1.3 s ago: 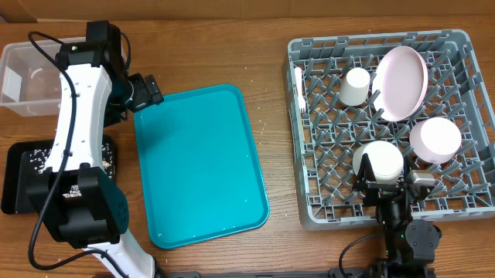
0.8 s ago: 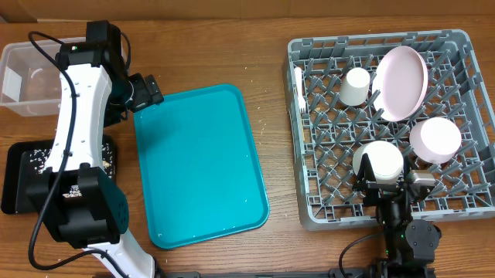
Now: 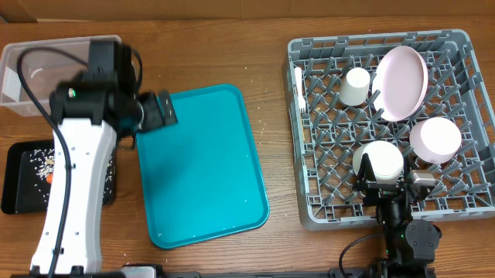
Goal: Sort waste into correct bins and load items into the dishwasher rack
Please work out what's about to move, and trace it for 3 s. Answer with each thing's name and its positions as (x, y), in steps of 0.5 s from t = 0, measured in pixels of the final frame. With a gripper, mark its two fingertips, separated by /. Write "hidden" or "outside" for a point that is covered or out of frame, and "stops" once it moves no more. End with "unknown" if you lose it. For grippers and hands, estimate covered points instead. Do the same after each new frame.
robot's left gripper: (129, 130)/(170, 115) (137, 145)/(176, 137) (144, 159)/(183, 160) (134, 162)/(174, 162) (125, 166)/(165, 161) stops

